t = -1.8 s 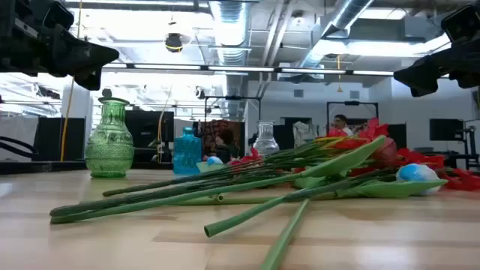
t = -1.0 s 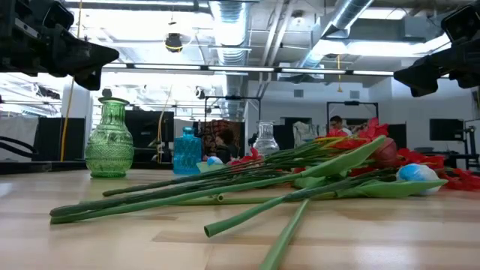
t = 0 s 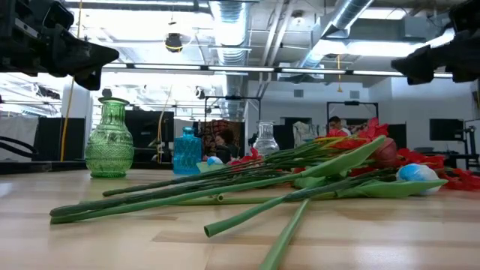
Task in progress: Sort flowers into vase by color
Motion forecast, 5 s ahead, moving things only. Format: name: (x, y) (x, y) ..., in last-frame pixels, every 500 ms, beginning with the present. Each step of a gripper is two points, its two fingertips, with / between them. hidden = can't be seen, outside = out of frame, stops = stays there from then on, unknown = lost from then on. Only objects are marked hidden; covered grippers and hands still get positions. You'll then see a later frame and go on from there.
red blossom sprig: (293, 155) (293, 155) (293, 155) (293, 155) (293, 155) (293, 155) (293, 155) (293, 155) (291, 156) (297, 148) (292, 131)
long-stemmed dark red tulip: (270, 179) (270, 179) (270, 179) (270, 179) (270, 179) (270, 179) (270, 179) (270, 179) (270, 179) (264, 181) (257, 182)
robot's left gripper: (116, 58)/(116, 58) (117, 58)/(117, 58) (117, 58)/(117, 58) (117, 58)/(117, 58) (117, 58)/(117, 58) (117, 59)/(117, 59) (117, 59)/(117, 58) (117, 59)/(117, 59) (117, 58)/(117, 58) (117, 59)/(117, 58) (119, 36)/(119, 36)
robot's right gripper: (428, 51)/(392, 63) (426, 16)/(391, 41) (403, 9)/(381, 47) outside/(351, 19) (315, 14)/(306, 35) (289, 73)/(275, 81) (288, 133)/(272, 131) (301, 164)/(284, 156) (300, 168)/(287, 162) (292, 165)/(290, 164) (292, 139)/(290, 139)

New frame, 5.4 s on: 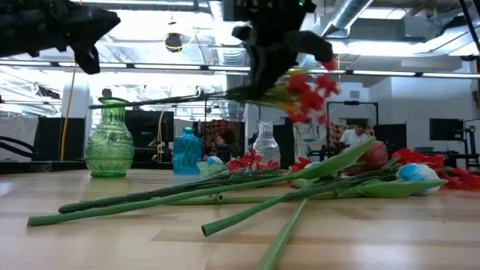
red blossom sprig: (244, 94) (217, 58) (201, 48) (184, 38) (173, 31) (172, 30) (176, 33) (179, 35) (181, 36) (155, 18) (138, 14)
robot's left gripper: (120, 19)/(118, 15) (138, 35)/(133, 19) (163, 24)/(161, 8) (179, 36)/(179, 22) (179, 42)/(179, 28) (182, 40)/(182, 30) (182, 36)/(182, 35) (184, 41)/(184, 40) (183, 46)/(184, 45) (156, 19)/(156, 18) outside
robot's right gripper: (254, 97)/(252, 96) (218, 60)/(217, 58) (194, 35)/(192, 32) (193, 33)/(191, 31) (192, 31)/(190, 28) (190, 29)/(188, 26) (191, 30)/(188, 25) (191, 35)/(185, 19) (191, 34)/(190, 21) (210, 50)/(211, 41) (224, 67)/(227, 61)

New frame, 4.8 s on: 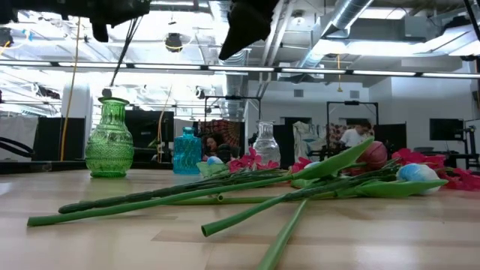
red blossom sprig: (137, 15) (141, 13) (171, 29) (191, 42) (195, 54) (198, 66) (198, 72) (199, 94) stops
robot's left gripper: (149, 9)/(150, 8) (151, 1)/(151, 0) (175, 30)/(175, 29) (203, 52)/(203, 52) (203, 58)/(203, 58) (205, 71)/(205, 71) (203, 77)/(205, 76) (198, 89)/(205, 86) (186, 83)/(193, 80) (180, 67)/(185, 62) (188, 43)/(188, 31)
robot's right gripper: (223, 61)/(225, 54) (201, 58)/(207, 58) (202, 60)/(209, 60) (203, 61)/(209, 61) (203, 62)/(209, 61) (203, 62)/(209, 61) (203, 62)/(209, 61) (203, 61)/(209, 61) (210, 57)/(216, 57) (229, 63)/(233, 63) (251, 64)/(254, 64)

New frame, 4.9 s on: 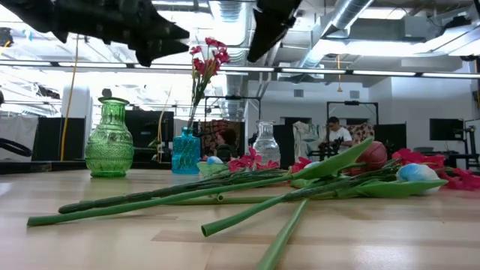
red blossom sprig: (217, 181) (217, 181) (217, 181) (217, 181) (221, 177) (225, 173) (237, 147) (254, 108) (270, 66) (251, 32) (185, 16)
robot's left gripper: (189, 47)/(189, 36) (190, 38)/(189, 21) (225, 74)/(233, 63) (236, 137)/(249, 134) (226, 185)/(242, 185) (230, 193)/(238, 194) (244, 165)/(245, 165) (252, 117)/(253, 117) (269, 73)/(269, 73) (252, 38)/(253, 37) (189, 9)/(189, 9)
robot's right gripper: (250, 62)/(253, 62) (251, 74)/(254, 74) (260, 60)/(262, 61) (282, 43)/(284, 46) (290, 57)/(293, 61) (289, 58)/(292, 62) (296, 66)/(299, 68) (317, 44)/(320, 48) (327, 49)/(329, 60) (321, 63)/(324, 73) (306, 69)/(310, 79)

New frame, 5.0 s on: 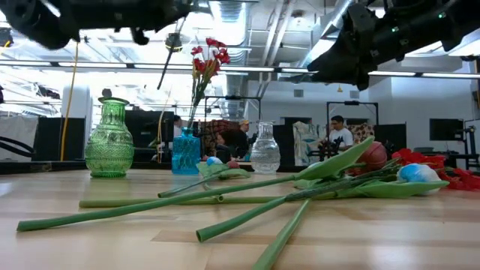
red blossom sprig: (185, 16) (193, 30) (201, 44) (207, 55) (208, 55) (207, 57) (205, 63) (204, 69) (202, 77) (202, 82) (202, 83)
robot's left gripper: (189, 9)/(189, 9) (189, 29)/(189, 28) (207, 46)/(207, 45) (212, 53)/(212, 53) (214, 52)/(214, 52) (213, 56)/(214, 56) (208, 65)/(208, 64) (208, 65)/(209, 65) (205, 67)/(207, 66) stops
robot's right gripper: (306, 69)/(310, 79) (290, 75)/(295, 85) (282, 89)/(287, 98) (280, 99)/(285, 107) stops

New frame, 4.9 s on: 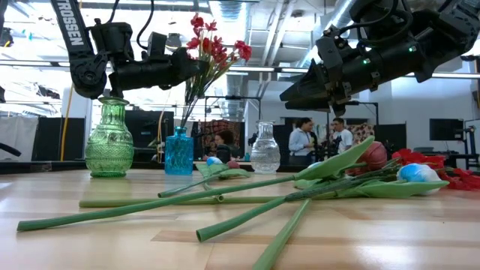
dark pink bud flower: (217, 176) (217, 176) (217, 176) (217, 176) (217, 176) (217, 176) (217, 176) (213, 177) (218, 176) (224, 176) (231, 175)
robot's left gripper: (203, 69)/(210, 65) (196, 67)/(203, 63) (177, 56)/(181, 51) (168, 59)/(169, 52) (169, 65)/(169, 58) (169, 71)/(169, 64) stops
robot's right gripper: (280, 99)/(285, 107) (280, 99)/(285, 107) (279, 96)/(285, 108) (253, 58)/(259, 72) (219, 95)/(231, 107) (225, 151)/(239, 156) (220, 155)/(235, 161) (214, 177)/(231, 182) (227, 183)/(235, 185) (232, 181)/(232, 181) (235, 141)/(236, 141)

